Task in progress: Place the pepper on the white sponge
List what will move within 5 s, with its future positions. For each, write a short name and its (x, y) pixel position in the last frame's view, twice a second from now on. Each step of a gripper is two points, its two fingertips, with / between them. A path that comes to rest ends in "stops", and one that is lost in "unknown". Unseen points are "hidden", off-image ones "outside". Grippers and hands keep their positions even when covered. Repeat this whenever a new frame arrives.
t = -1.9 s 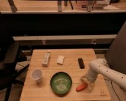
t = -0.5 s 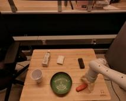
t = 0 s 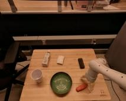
red pepper: (82, 87) (82, 87) (82, 87) (82, 87) (82, 87) (81, 87) (82, 88) (83, 85) (83, 81) (82, 75) (81, 71)
robot's right gripper: (91, 89)/(81, 78) (91, 89)/(81, 78) (90, 89)/(81, 78) (91, 90)/(81, 78) (89, 90)/(80, 81) (85, 87)/(82, 84) (84, 86)/(84, 85) (84, 81)/(84, 81) (84, 77)/(84, 76) (85, 73)/(84, 73) (84, 70)/(83, 69)

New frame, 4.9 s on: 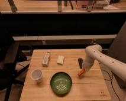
red pepper: (82, 72) (79, 69) (76, 66) (74, 64) (71, 62) (69, 61) (67, 60) (66, 59) (65, 59) stops
robot's right gripper: (84, 70)/(83, 69) (81, 66)/(80, 66) (78, 64)/(78, 63) (75, 61)/(74, 61) (72, 59)/(72, 59) (70, 58)/(70, 57) (69, 57)/(68, 56) (67, 56)/(66, 56) (66, 56)/(65, 56) stops

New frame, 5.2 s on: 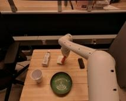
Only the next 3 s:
robot's right gripper: (65, 56)/(64, 56) (65, 56)/(64, 56) (65, 56)/(63, 56) (65, 57)/(62, 56) (66, 57)/(61, 55) stops

